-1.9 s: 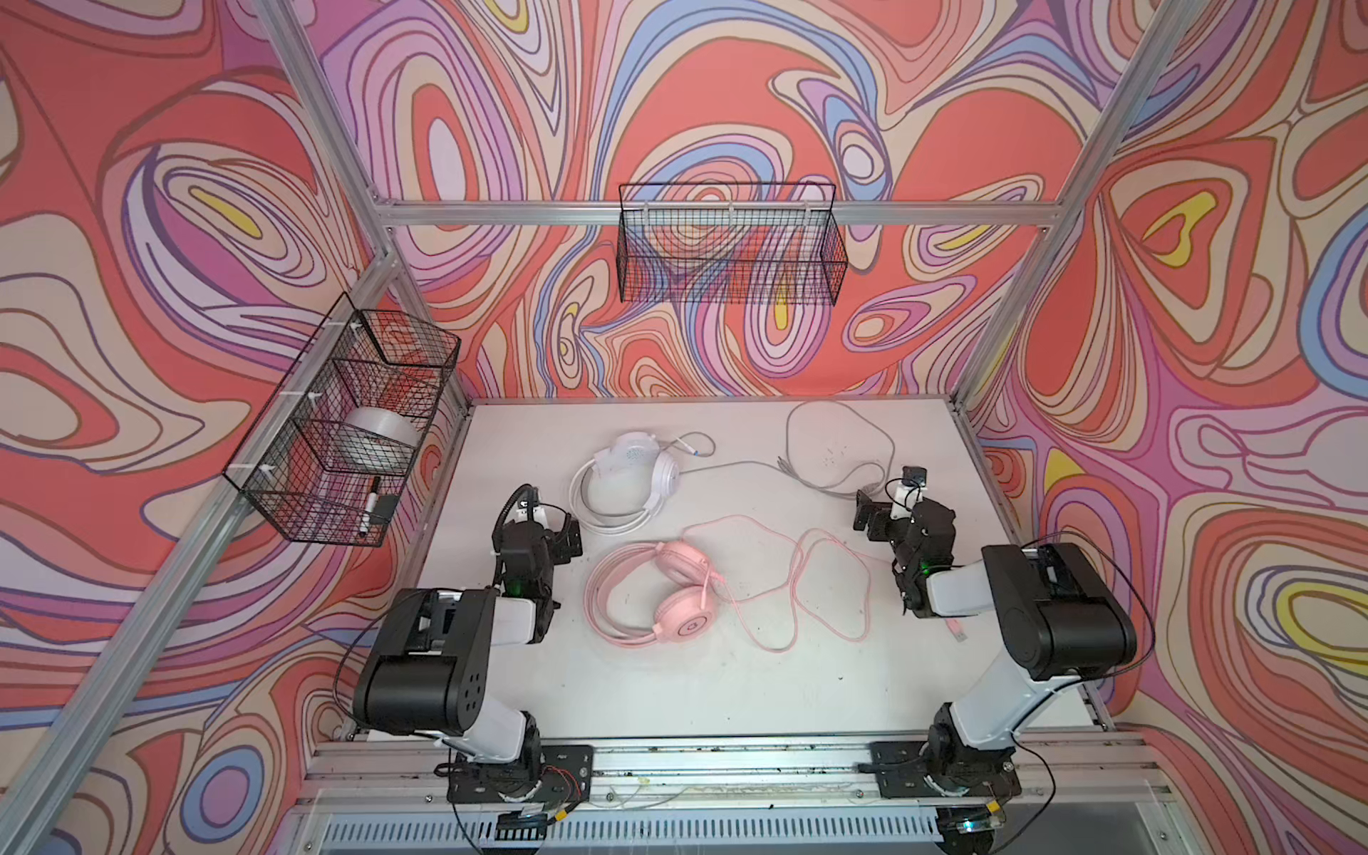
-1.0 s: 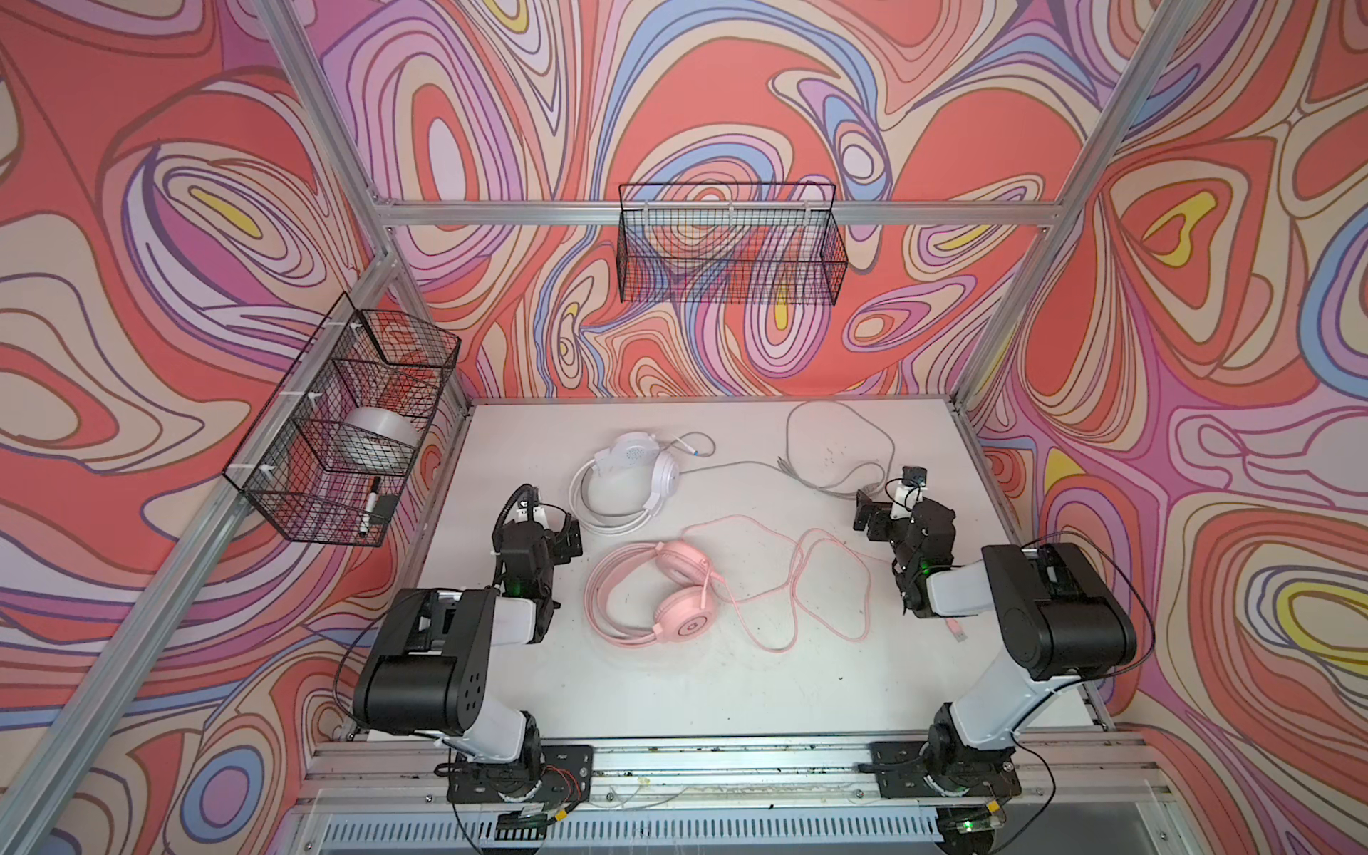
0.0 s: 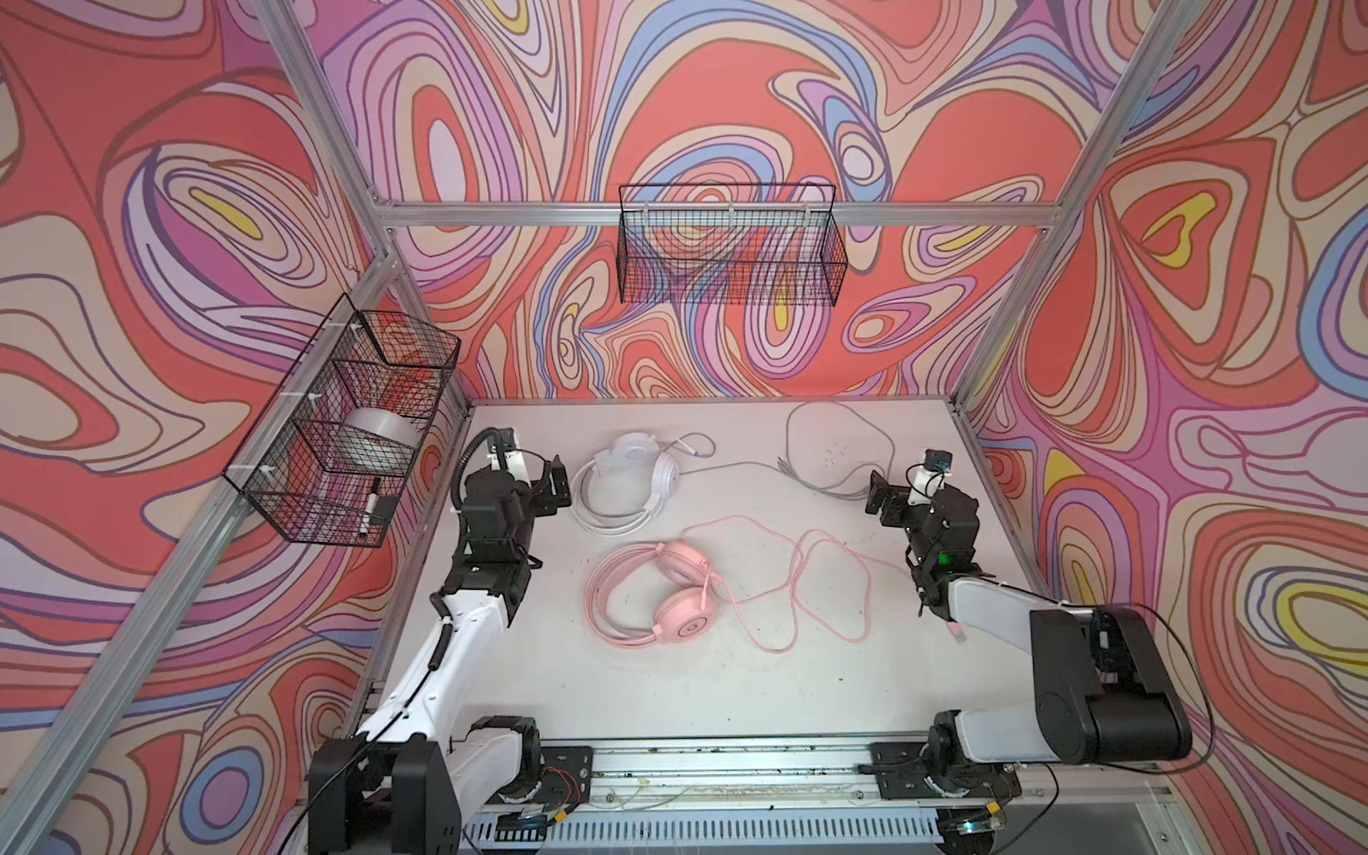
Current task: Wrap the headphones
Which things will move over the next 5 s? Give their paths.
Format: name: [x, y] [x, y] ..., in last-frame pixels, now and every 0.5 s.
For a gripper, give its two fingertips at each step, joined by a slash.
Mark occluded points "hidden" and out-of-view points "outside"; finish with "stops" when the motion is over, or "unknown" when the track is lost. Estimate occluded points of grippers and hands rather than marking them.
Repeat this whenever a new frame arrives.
robot's left gripper: [499, 464]/[557, 458] [516, 501]/[573, 489] [543, 576]/[598, 557] [555, 636]/[608, 609] [567, 629]/[614, 606] [573, 632]/[616, 616] [575, 628]/[608, 617] [575, 626]/[602, 616] [576, 631]/[602, 621] [580, 628]/[597, 621] [586, 622]/[591, 620]
robot's right gripper: [874, 472]/[926, 478] [868, 461]/[919, 470] [845, 490]/[896, 495] [827, 505]/[876, 505] [816, 510]/[864, 510] [810, 514]/[857, 513] [807, 515]/[854, 514] [803, 515]/[849, 513] [801, 518]/[846, 516] [801, 520]/[846, 518] [795, 527]/[838, 524]

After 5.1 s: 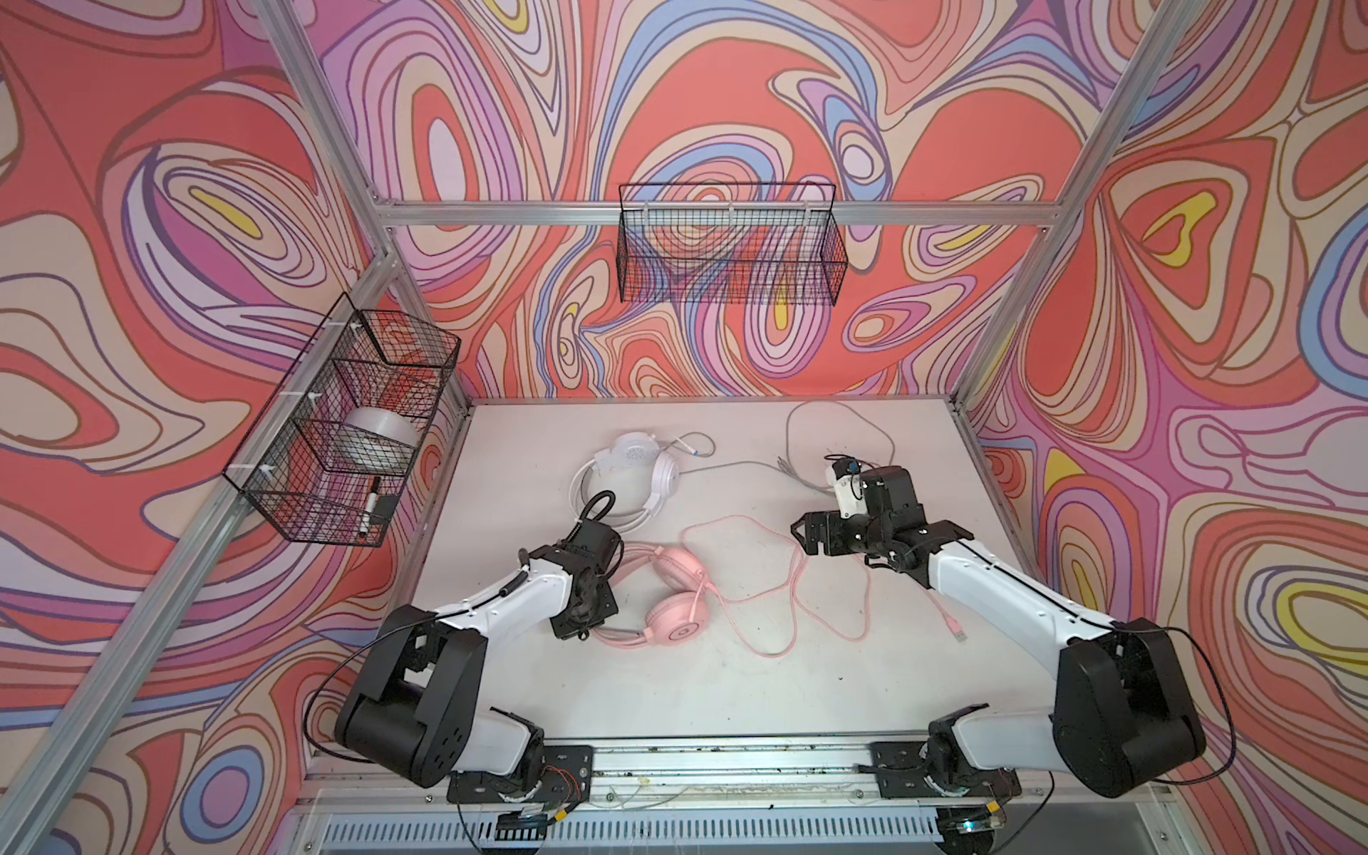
pink headphones with cable: [652, 594] [652, 594] [660, 598] [663, 603] [663, 603] [663, 603] [666, 601] [672, 595] [679, 587] [679, 572] [667, 538]
robot's left gripper: [587, 622]/[590, 621] [588, 621]/[591, 620] [594, 615]/[597, 614] [598, 629]/[601, 628] [596, 626]/[621, 615] [588, 615]/[620, 610] [599, 611]/[611, 609] [605, 610]/[607, 610] [617, 587]/[619, 587] [614, 578]/[616, 578] [600, 548]/[603, 547]
robot's right gripper: [792, 529]/[835, 525] [786, 538]/[827, 533] [780, 550]/[820, 544] [773, 558]/[811, 549] [773, 559]/[811, 550] [775, 555]/[813, 547] [777, 552]/[816, 544] [765, 572]/[802, 561] [751, 599]/[781, 585] [744, 616]/[769, 605] [743, 627]/[765, 618]

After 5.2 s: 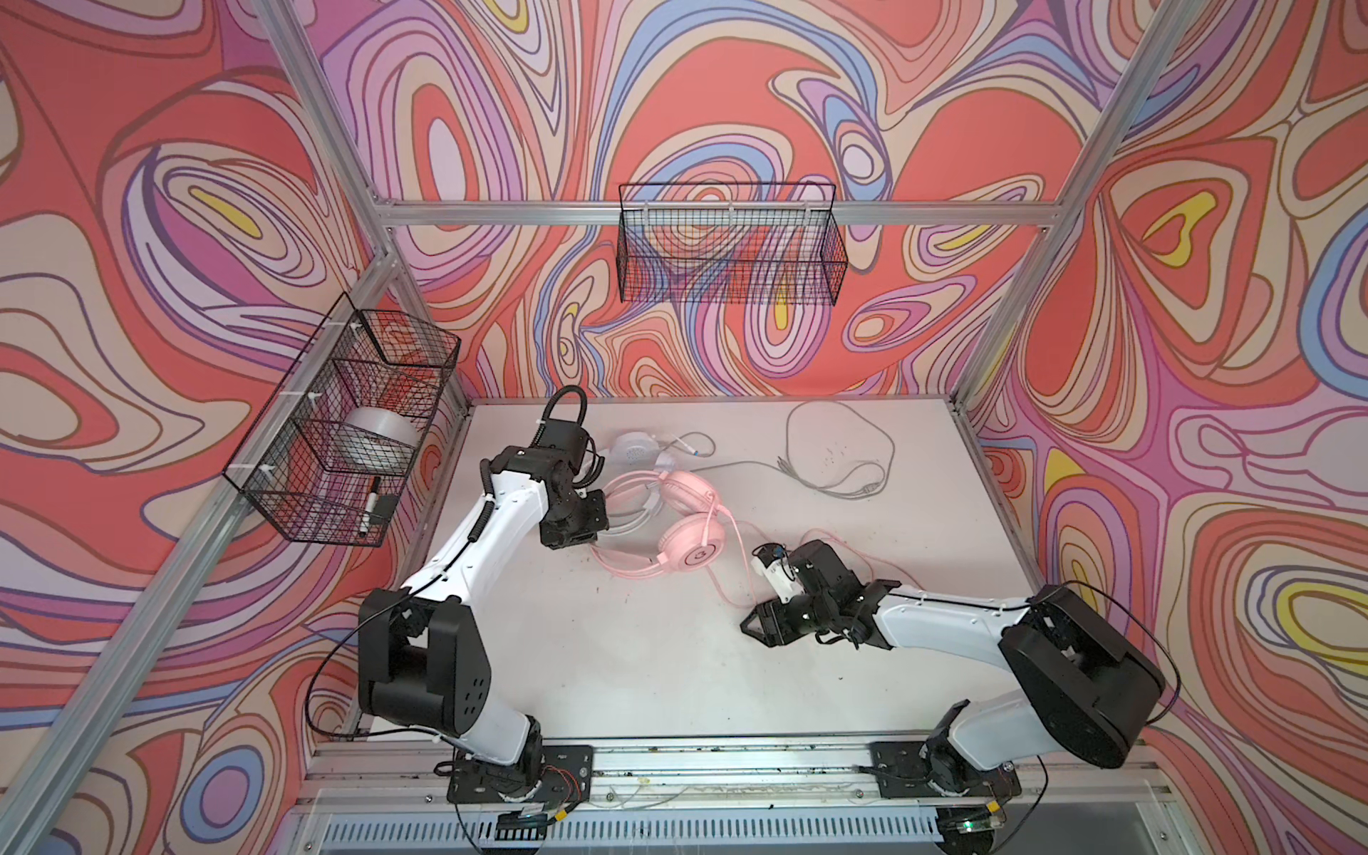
pink headphones with cable: [663, 524] [646, 504] [643, 509] [641, 518] [632, 528] [621, 535] [621, 537] [625, 538] [632, 542] [648, 553] [665, 566]
robot's left gripper: [593, 538]/[596, 538] [574, 528]/[576, 527] [572, 534]/[575, 533] [573, 544]/[575, 543] [560, 550]/[563, 549] [541, 554]/[543, 554] [543, 559]/[545, 558] [551, 560]/[553, 560] [563, 553]/[566, 553] [578, 555]/[581, 554] [596, 562]/[599, 562]
robot's right gripper: [742, 628]/[763, 619] [739, 626]/[758, 618] [747, 627]/[754, 624] [745, 609]/[747, 609] [759, 599]/[760, 598] [793, 580]/[794, 579] [776, 585]/[776, 583] [731, 605]/[731, 603] [699, 586]/[699, 584] [709, 555]/[709, 553] [717, 527]/[717, 525]

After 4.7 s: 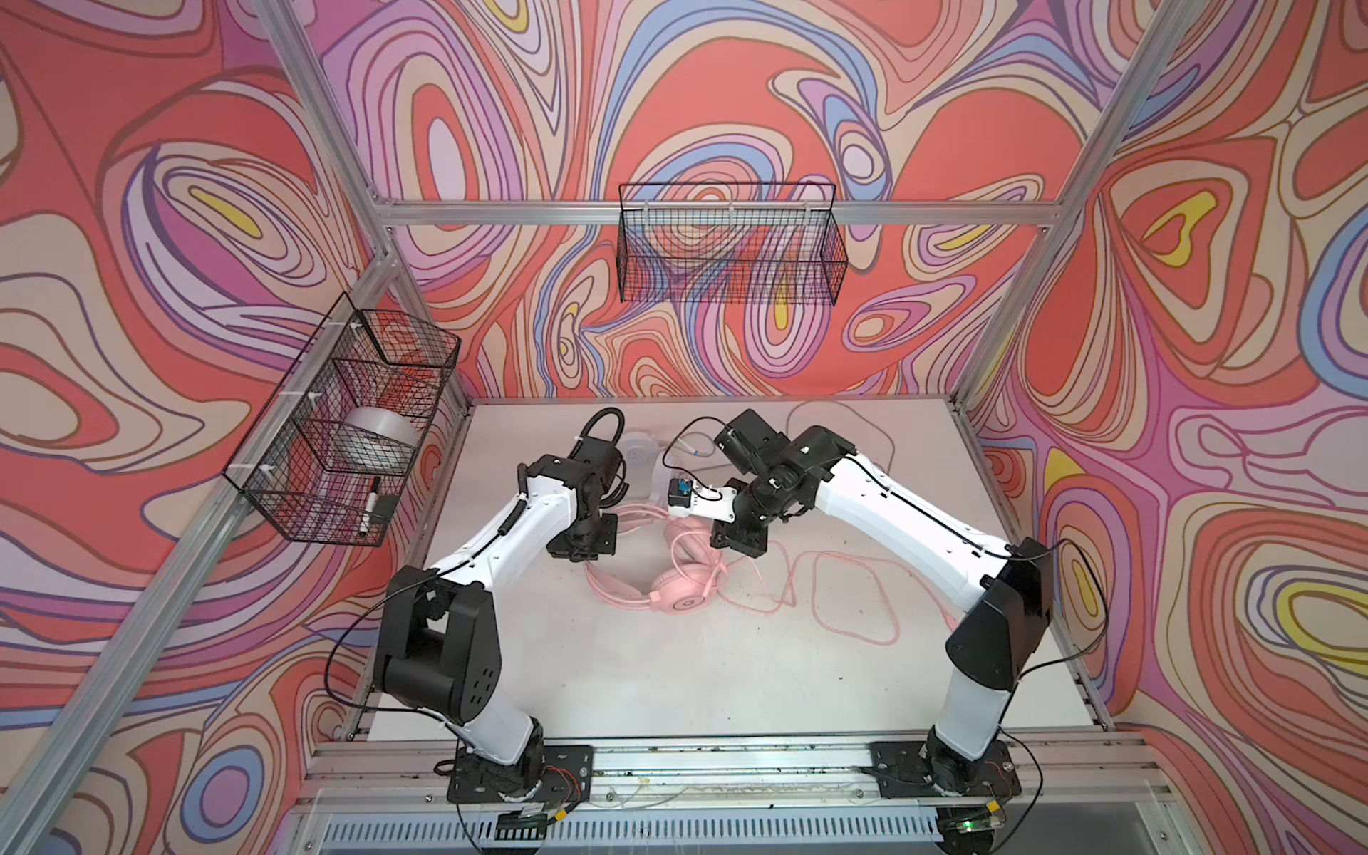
pink headphones with cable: [658, 560] [669, 569] [679, 577] [683, 579] [689, 579] [692, 576] [685, 559] [675, 539] [660, 513] [648, 498] [642, 494]
robot's left gripper: [587, 555]/[589, 555] [602, 561]/[605, 562] [613, 562]/[616, 563] [615, 565]/[617, 565] [620, 566]/[622, 566] [626, 565]/[628, 565] [622, 558]/[624, 558] [605, 550]/[607, 549] [592, 536]/[594, 535] [584, 528]/[586, 527] [573, 526]/[575, 525]
robot's right gripper: [715, 544]/[715, 542] [713, 519]/[713, 518] [707, 514]/[707, 513] [704, 533]/[705, 532] [713, 551]/[715, 548] [719, 576]/[724, 574] [728, 595]/[734, 592] [732, 599]/[739, 596] [735, 607]/[742, 604] stops

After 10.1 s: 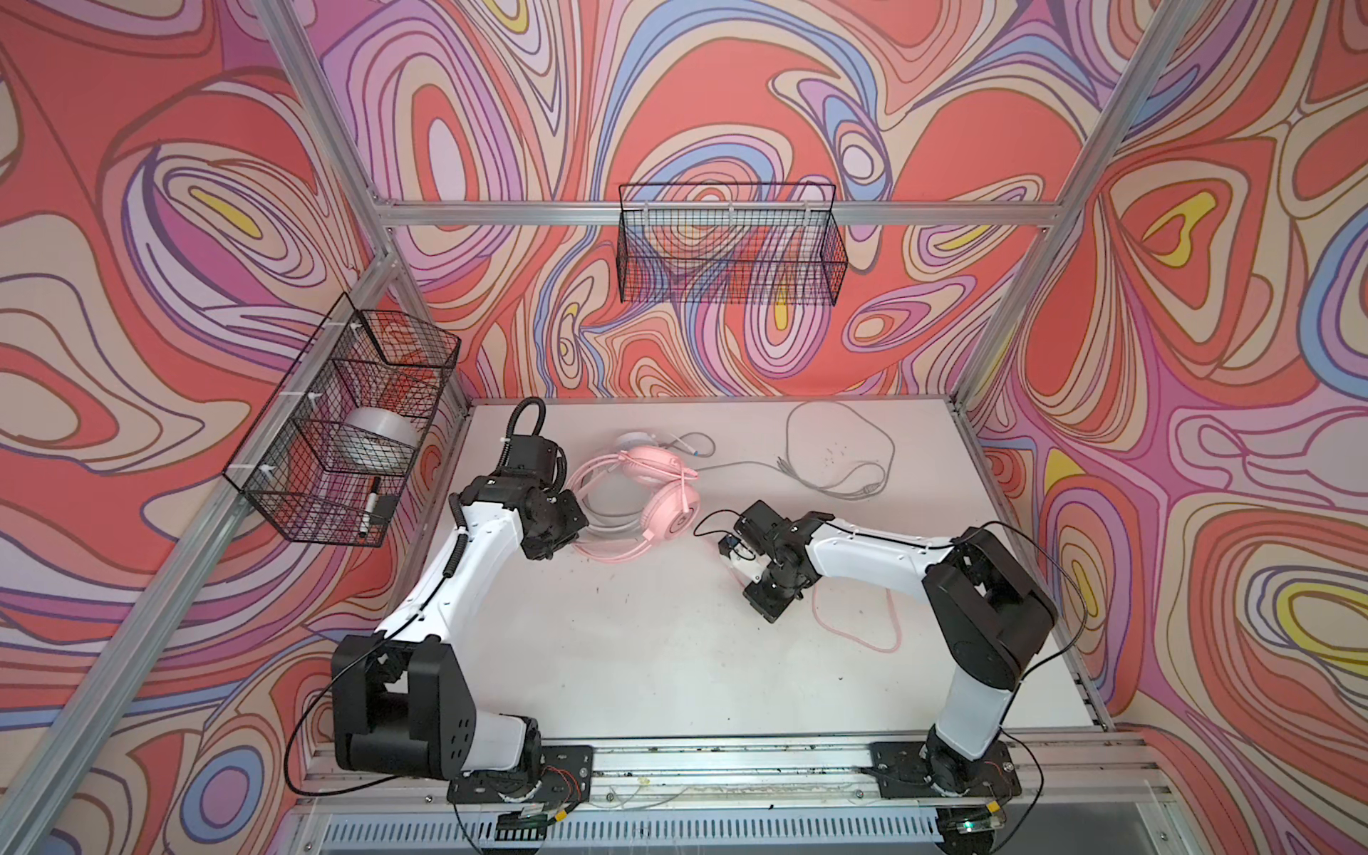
pink headphones with cable: [637, 500] [637, 508] [637, 516] [637, 521] [635, 527] [636, 532] [637, 537] [638, 542] stops
robot's right gripper: [762, 607]/[762, 606] [743, 610]/[743, 610] [730, 605]/[730, 604] [720, 610]/[720, 609] [711, 608]/[711, 607] [699, 618]/[699, 617] [686, 590]/[686, 589] [685, 568]/[685, 567] [695, 589]/[695, 588] [703, 582]/[704, 581] [709, 546]/[709, 546]

